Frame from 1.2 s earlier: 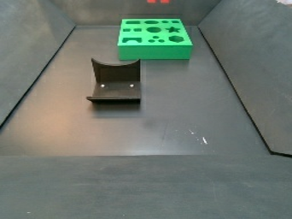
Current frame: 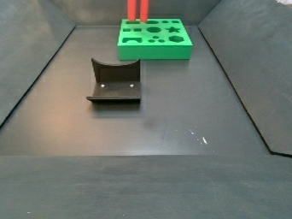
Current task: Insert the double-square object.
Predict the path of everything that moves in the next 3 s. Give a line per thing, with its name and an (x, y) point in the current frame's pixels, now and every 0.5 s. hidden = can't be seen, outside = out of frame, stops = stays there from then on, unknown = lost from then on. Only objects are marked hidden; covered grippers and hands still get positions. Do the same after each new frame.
red double-square peg: (138, 8) (135, 9) (132, 10) (128, 11) (130, 12) stops

